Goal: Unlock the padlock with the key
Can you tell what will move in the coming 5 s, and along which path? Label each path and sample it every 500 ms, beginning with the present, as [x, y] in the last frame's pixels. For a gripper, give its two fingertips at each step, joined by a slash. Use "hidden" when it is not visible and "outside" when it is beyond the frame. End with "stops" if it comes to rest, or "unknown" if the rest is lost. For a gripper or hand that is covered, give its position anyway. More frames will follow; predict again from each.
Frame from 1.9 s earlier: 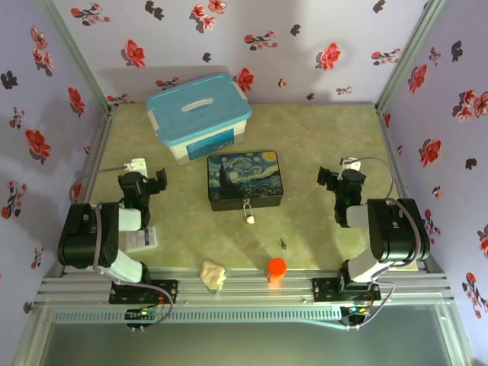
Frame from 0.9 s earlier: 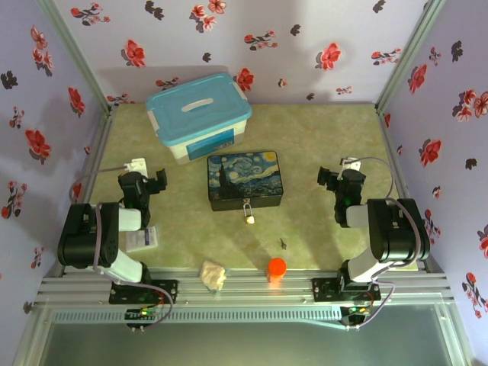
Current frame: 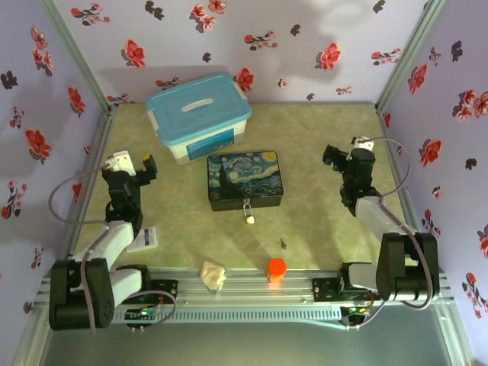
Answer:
small metal key: [283, 244] [283, 244] [283, 244] hidden hidden hidden [277, 223] [268, 210] [262, 202] hidden [258, 187]
robot's left gripper: [116, 162]/[145, 155] [139, 167]/[161, 155] [194, 188]/[217, 185] [207, 191]/[232, 190] [212, 194]/[236, 194] [211, 193]/[236, 193] [224, 188]/[248, 190] [251, 187]/[265, 191] [262, 188]/[266, 189] [263, 187]/[263, 187] [257, 181]/[257, 181]
robot's right gripper: [334, 148]/[360, 156] [303, 176]/[325, 182] [282, 223]/[299, 222] [280, 241]/[290, 240] [282, 246]/[290, 245] [287, 245]/[287, 245] [282, 230]/[282, 230] [269, 211]/[269, 211] [263, 201]/[263, 201] [258, 200]/[264, 198] [263, 182]/[270, 179]

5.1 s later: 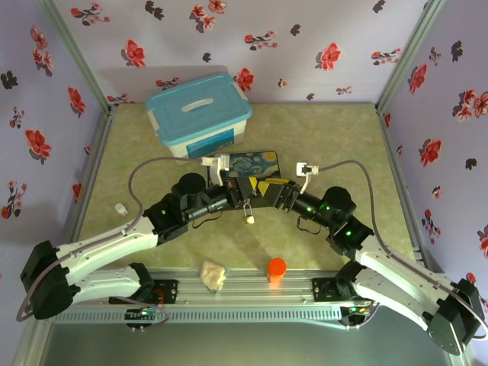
small metal key: [258, 187] hidden hidden hidden hidden [264, 189] [279, 203] [283, 206] [282, 209] [280, 211] [275, 213]
robot's left gripper: [256, 179]/[256, 179] [255, 178]/[255, 178] [256, 176]/[256, 176] [259, 174]/[259, 174] [259, 173]/[259, 173] [232, 177]/[248, 174] [241, 209]/[257, 208] [243, 216]/[257, 215] [247, 216]/[256, 215] [252, 214]/[257, 214] [253, 213]/[255, 212]
robot's right gripper: [261, 183]/[267, 181] [257, 186]/[260, 185] [255, 185]/[257, 184] [257, 186]/[257, 185] [257, 184]/[257, 184] [269, 190]/[269, 190] [282, 204]/[282, 204] [285, 207]/[285, 207] [286, 209]/[286, 209] [283, 211]/[283, 211] [278, 215]/[278, 215]

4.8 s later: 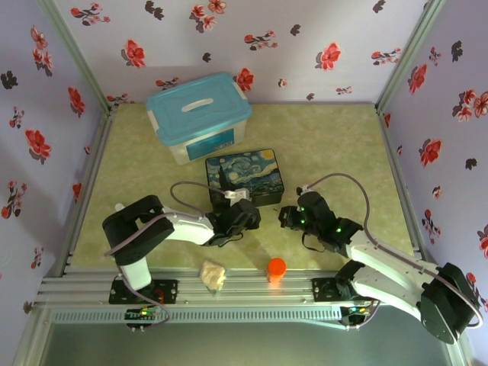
Starry Night tin box: [245, 179] [242, 176] [240, 173] [239, 170] [236, 169] [232, 165] [232, 165] [232, 165] [231, 164] [232, 163] [236, 167]
brass padlock: hidden hidden [249, 197] [248, 196] [246, 194] [243, 189] [243, 189] [243, 188] [243, 187] [244, 185] [246, 190]
small metal key: [278, 211] [271, 216] [264, 214] [261, 210] [259, 208] [256, 204] [256, 203] [256, 202] [255, 200] [255, 197] [256, 203]
robot's left gripper: [255, 213]/[257, 213] [253, 209]/[255, 208] [255, 204]/[257, 202] [254, 199]/[256, 197] [252, 197]/[254, 196] [251, 193]/[252, 191] [250, 192]/[252, 190] [251, 191]/[252, 190] [251, 191]/[252, 190] [252, 188]/[254, 187] [255, 195]/[257, 194]
robot's right gripper: [281, 212]/[281, 212] [277, 216]/[277, 216] [268, 216]/[268, 216] [265, 212]/[265, 212] [263, 210]/[263, 210] [260, 205]/[260, 205] [260, 202]/[260, 202] [258, 202]/[258, 202] [255, 199]/[255, 199] [257, 197]/[257, 197] [263, 193]/[271, 197]

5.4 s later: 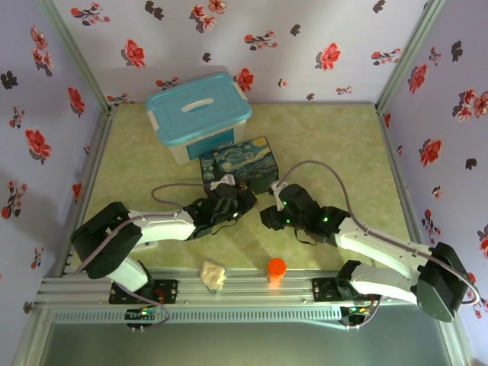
small metal key: [258, 207] [255, 208] [255, 209] [254, 208] [253, 210] [254, 211] [253, 212] [252, 212] [245, 221] [242, 224] hidden
robot's left gripper: [254, 198]/[256, 197] [254, 200]/[255, 199] [254, 200]/[255, 198] [252, 202]/[253, 200] [252, 203]/[254, 201] [252, 204]/[254, 203] [252, 204]/[253, 202] [251, 204]/[253, 203] [242, 216]/[244, 215] [240, 214]/[242, 213] [237, 217]/[242, 216]
robot's right gripper: [264, 213]/[271, 210] [259, 219]/[265, 213] [257, 212]/[259, 210] [255, 213]/[255, 213] [253, 216]/[257, 215] [258, 223]/[264, 217] [254, 214]/[257, 210] [252, 215]/[257, 211] [268, 207]/[283, 201] [267, 201]/[282, 196] [270, 198]/[284, 195]

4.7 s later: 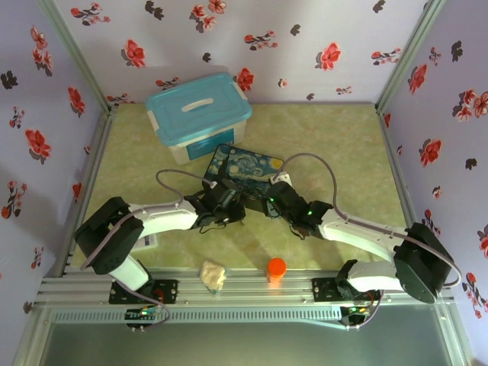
robot's left gripper: [240, 214]/[243, 213] [237, 217]/[242, 216] [232, 218]/[238, 219] [232, 218]/[240, 220] [234, 218]/[241, 220] [233, 216]/[245, 218] [232, 218]/[243, 219] [234, 217]/[242, 218] [230, 217]/[238, 218] [225, 217]/[240, 219] [230, 215]/[238, 215]
robot's right gripper: [268, 199]/[283, 196] [270, 199]/[284, 196] [270, 199]/[284, 196] [271, 199]/[285, 196] [272, 199]/[286, 196] [278, 202]/[293, 201] stops

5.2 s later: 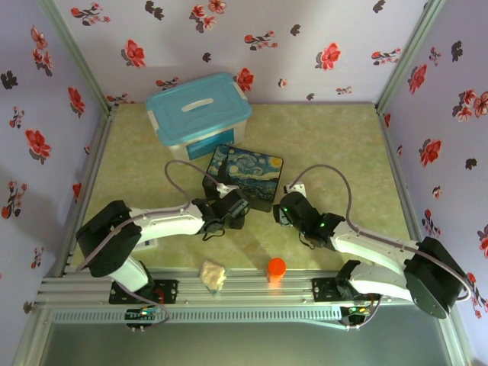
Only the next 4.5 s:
robot's left gripper: [229, 215]/[240, 216] [235, 216]/[246, 217] [237, 218]/[246, 219] [244, 219]/[248, 219] [247, 219]/[250, 219] [240, 220]/[250, 220] [230, 211]/[246, 211] [211, 203]/[230, 200] [209, 208]/[227, 204] [209, 208]/[227, 204]
robot's right gripper: [279, 206]/[292, 204] [280, 207]/[293, 205] [280, 207]/[293, 205] [280, 207]/[293, 205] [279, 207]/[292, 205] [278, 207]/[291, 206] [274, 206]/[287, 204] [254, 208]/[266, 206] [244, 210]/[253, 209] [239, 212]/[248, 211]

